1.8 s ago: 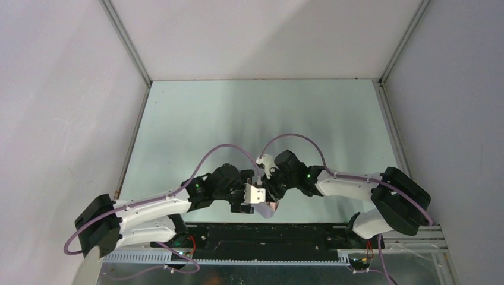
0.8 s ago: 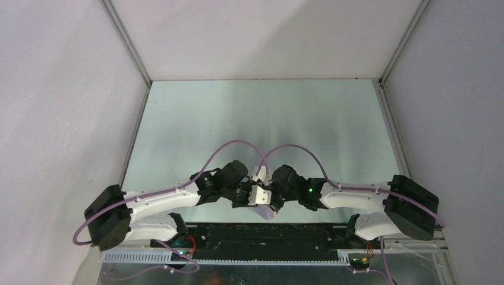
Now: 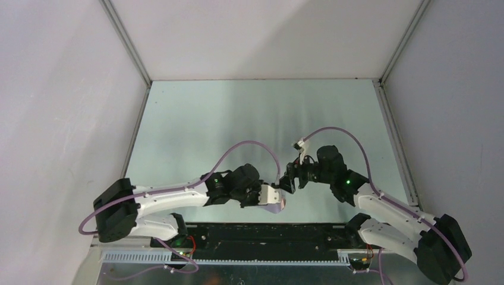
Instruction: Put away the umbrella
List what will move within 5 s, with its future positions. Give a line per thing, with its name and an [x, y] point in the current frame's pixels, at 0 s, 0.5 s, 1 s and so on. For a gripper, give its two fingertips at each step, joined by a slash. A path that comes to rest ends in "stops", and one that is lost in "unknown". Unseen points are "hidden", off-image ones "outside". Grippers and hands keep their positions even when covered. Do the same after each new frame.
pink folded umbrella: [259, 197] [257, 180] [258, 173] [257, 172] [258, 169] [260, 174] [260, 184] [253, 184] [248, 182] stops
lavender umbrella case: [265, 201] [263, 178] [263, 172] [261, 172] [262, 170] [263, 175] [264, 183] [257, 183] [253, 180] stops
robot's left gripper: [260, 195]/[260, 201] [260, 177]/[263, 182] [260, 168]/[264, 172] [254, 165]/[257, 169] [261, 167]/[264, 172] [259, 164]/[267, 177] [266, 172]/[271, 193] [262, 185]/[264, 191] [255, 174]/[258, 181] stops
robot's right gripper: [275, 184]/[284, 174] [287, 169]/[302, 173] [287, 157]/[295, 170] [278, 171]/[286, 159] [266, 176]/[270, 160] [267, 170]/[268, 164] [267, 180]/[266, 172] [272, 173]/[272, 157] [281, 173]/[289, 160] [271, 183]/[279, 168] [270, 171]/[270, 171]

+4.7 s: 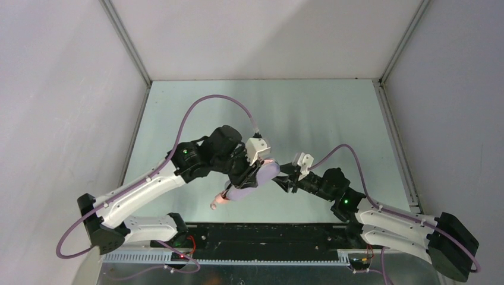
pink folded umbrella: [247, 182] [247, 180] [240, 183] [250, 171] [261, 159] [268, 150] [267, 150] [267, 154] [268, 164] [267, 170] [266, 173]
lavender umbrella case: [252, 179] [253, 178] [246, 183] [256, 169] [267, 156] [274, 147] [274, 146] [273, 151] [274, 161] [274, 170] [275, 174]
robot's left gripper: [254, 177]/[257, 184] [253, 174]/[257, 181] [245, 181]/[249, 187] [257, 165]/[260, 173] [266, 151]/[270, 159] [271, 143]/[275, 151] [270, 142]/[274, 150] [272, 147]/[276, 154] [271, 160]/[275, 166] [254, 160]/[269, 176] [255, 145]/[272, 158]
robot's right gripper: [269, 175]/[273, 168] [274, 170]/[274, 170] [291, 154]/[294, 152] [293, 143]/[290, 155] [288, 125]/[273, 137] [292, 125]/[285, 130] [292, 133]/[292, 133] [297, 131]/[297, 131] [292, 145]/[292, 145] [296, 163]/[296, 163] [295, 157]/[295, 157]

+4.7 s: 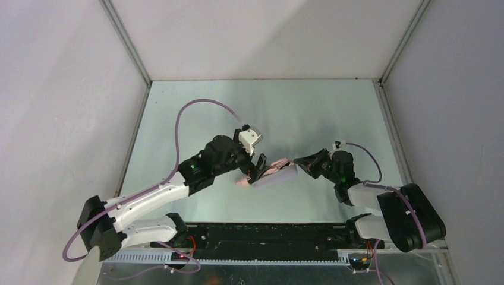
pink folded umbrella: [266, 172] [266, 174] [267, 176] [267, 177] [267, 175] [266, 172] [266, 172] [266, 174] [267, 180] stops
robot's left gripper: [255, 149]/[270, 165] [266, 143]/[282, 156] [271, 156]/[285, 168] [280, 167]/[285, 171] [281, 166]/[289, 173] [275, 157]/[286, 165] [273, 160]/[286, 168] [273, 161]/[285, 168] [280, 171]/[283, 173] [279, 169]/[285, 173] [276, 170]/[287, 175]

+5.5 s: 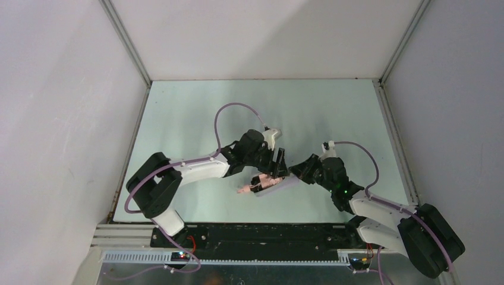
pink folded umbrella: [265, 183] [265, 183] [266, 189] [266, 190] [267, 193] [267, 195] [269, 199] [274, 206] stops
lavender umbrella case: [276, 182] [276, 182] [276, 186] [276, 186] [275, 189] [275, 190] [275, 193] [277, 197] stops
robot's left gripper: [277, 168]/[289, 174] [278, 172]/[286, 175] [284, 175]/[286, 176] [270, 168]/[285, 176] [266, 179]/[277, 184] [278, 183]/[280, 184] [269, 179]/[285, 189] [269, 183]/[285, 192] [268, 187]/[287, 196] [272, 192]/[293, 202] [270, 196]/[289, 206]

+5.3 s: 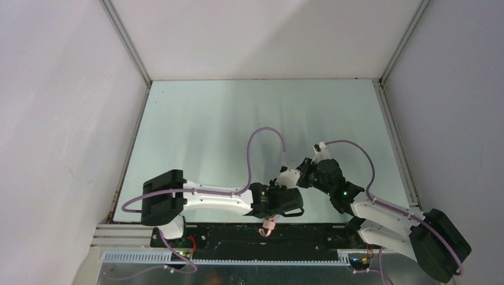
pink folded umbrella: [275, 209] [272, 207] [275, 197] [279, 191] [279, 190] [282, 190] [282, 192] [282, 192] [286, 192] [288, 193] [287, 196]
lavender umbrella case: [278, 198] [278, 198] [282, 191] [287, 187] [287, 187] [289, 189] [290, 190] [290, 190] [294, 188] stops
robot's left gripper: [276, 198]/[281, 201] [274, 197]/[277, 199] [271, 183]/[286, 195] [264, 189]/[278, 201] [271, 189]/[279, 196] [272, 183]/[288, 196] [267, 173]/[283, 184] [272, 176]/[287, 186] [290, 181]/[291, 182] [292, 181]/[292, 182] [287, 184]/[288, 185]
robot's right gripper: [285, 174]/[285, 174] [276, 186]/[276, 186] [282, 181]/[282, 181] [287, 179]/[287, 179] [281, 181]/[281, 181] [286, 179]/[286, 179] [285, 182]/[285, 182] [286, 181]/[286, 181] [292, 177]/[292, 177] [294, 177]/[294, 177] [301, 177]/[301, 177]

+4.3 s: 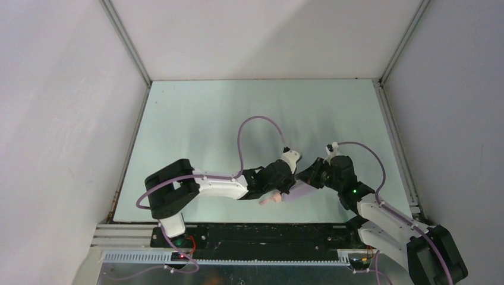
pink folded umbrella: [288, 191] [287, 196] [287, 196] [290, 200] [293, 201] [297, 202] [298, 202] [298, 202] [298, 202] [295, 194] [281, 165]
lavender umbrella case: [297, 187] [296, 192] [295, 190] [296, 190] [298, 191] [299, 193] [299, 193] [298, 193] [297, 194] [295, 183] [283, 157]
robot's left gripper: [292, 181]/[293, 181] [290, 185]/[291, 186] [287, 184]/[287, 185] [282, 186]/[294, 194] [283, 192]/[297, 203] [289, 197]/[303, 212] [287, 196]/[302, 210] [290, 195]/[304, 210] [280, 185]/[294, 197] [263, 186]/[277, 194] [266, 157]/[276, 168]
robot's right gripper: [295, 176]/[295, 176] [295, 181]/[295, 181] [293, 186]/[294, 186] [300, 181]/[311, 185] [299, 183]/[309, 188] [297, 184]/[307, 189] [302, 186]/[307, 188] [293, 187]/[310, 191] [288, 177]/[305, 178] [289, 168]/[297, 169] [278, 138]/[281, 135]

